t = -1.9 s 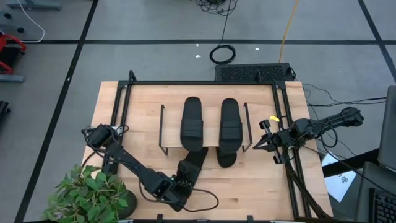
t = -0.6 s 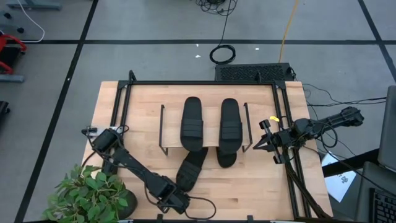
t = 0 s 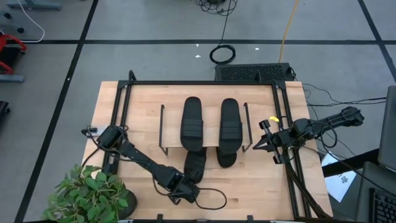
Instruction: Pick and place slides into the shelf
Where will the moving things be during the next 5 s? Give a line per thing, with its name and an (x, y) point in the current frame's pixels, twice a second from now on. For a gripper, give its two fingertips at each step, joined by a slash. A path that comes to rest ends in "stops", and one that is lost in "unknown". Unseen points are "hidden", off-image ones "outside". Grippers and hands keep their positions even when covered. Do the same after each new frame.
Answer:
black slide sandal: (196, 159) (197, 153) (197, 150) stops
robot's left gripper: (193, 186)/(193, 186) (201, 177)/(201, 177) (199, 177)/(199, 177) (200, 175)/(200, 175) (188, 197)/(188, 197) (183, 145)/(183, 145) (160, 125)/(160, 125) (148, 120)/(148, 120) (146, 121)/(146, 121) (148, 124)/(148, 124) (151, 128)/(151, 128)
robot's right gripper: (253, 149)/(253, 149) (253, 149)/(253, 149) (253, 149)/(253, 149) (253, 149)/(253, 149) (257, 156)/(257, 156) (253, 139)/(253, 139) (256, 133)/(256, 133) stops

